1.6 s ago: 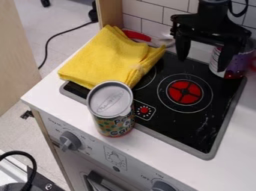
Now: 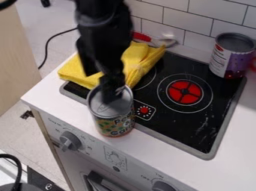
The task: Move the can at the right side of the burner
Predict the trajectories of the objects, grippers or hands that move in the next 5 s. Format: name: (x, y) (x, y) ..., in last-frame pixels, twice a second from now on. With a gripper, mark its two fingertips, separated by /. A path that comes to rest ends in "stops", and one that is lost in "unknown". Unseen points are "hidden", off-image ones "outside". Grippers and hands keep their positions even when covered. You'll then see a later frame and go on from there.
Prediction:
peas and carrots can: (112, 108) (112, 108) (112, 108) (118, 111) (128, 113) (145, 107) (186, 88) (188, 86) (193, 80) (201, 75) (206, 73)
black robot gripper: (89, 75)/(108, 103) (66, 90)/(82, 118) (59, 98)/(74, 127) (72, 103)/(85, 133) (87, 109)/(101, 138) (105, 114)/(123, 141) (135, 105)/(157, 130) (146, 97)/(171, 123) (163, 83)/(190, 106) (170, 78)/(199, 100) (171, 77)/(201, 98)

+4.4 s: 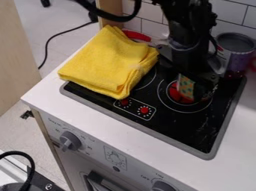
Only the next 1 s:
peas and carrots can: (200, 75) (205, 73) (206, 73)
black robot gripper: (169, 78)/(198, 100) (171, 77)/(201, 98) (150, 82)/(180, 102)

